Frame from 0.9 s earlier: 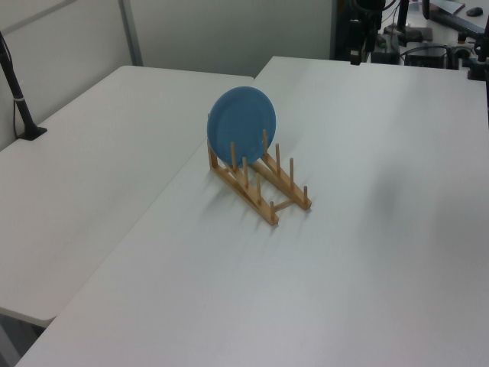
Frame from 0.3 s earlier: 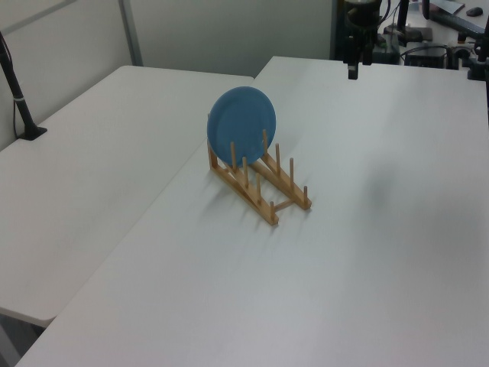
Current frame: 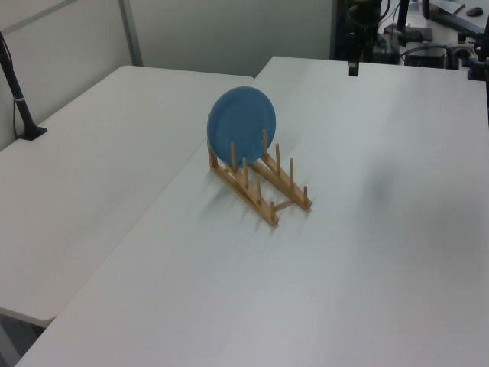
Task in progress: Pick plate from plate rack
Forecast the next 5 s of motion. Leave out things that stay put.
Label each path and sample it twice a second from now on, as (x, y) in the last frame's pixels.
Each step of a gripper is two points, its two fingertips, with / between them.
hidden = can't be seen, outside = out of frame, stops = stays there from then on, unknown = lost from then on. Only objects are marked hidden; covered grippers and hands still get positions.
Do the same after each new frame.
gripper: (367, 64)/(354, 76) (369, 58)/(359, 69) (331, 33)/(329, 49) (291, 27)/(290, 50) (262, 51)/(263, 76) (245, 74)/(246, 96) (240, 79)/(242, 93) (240, 79)/(241, 89) (240, 82)/(241, 90) (239, 85)/(240, 90) (239, 82)/(239, 84)

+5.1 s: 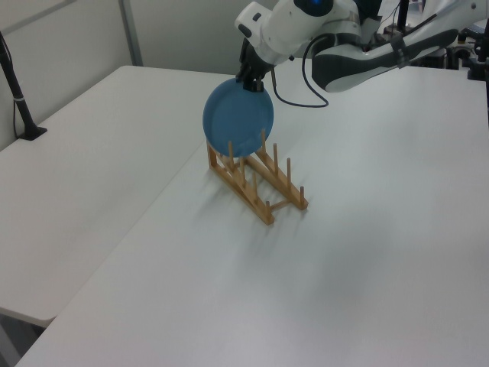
blue plate: (238, 118) (237, 104) (238, 90) (247, 76) (271, 62) (321, 74) (335, 107) (336, 133) (334, 150) (334, 154) (334, 154)
gripper: (239, 79)/(239, 82) (240, 65)/(240, 67) (242, 51)/(242, 54) (250, 37)/(249, 39) (286, 34)/(285, 35) (338, 55)/(337, 55) (352, 93)/(351, 93) (349, 119)/(348, 119) (344, 137)/(344, 137) (347, 135)/(343, 137) (339, 95)/(329, 104)

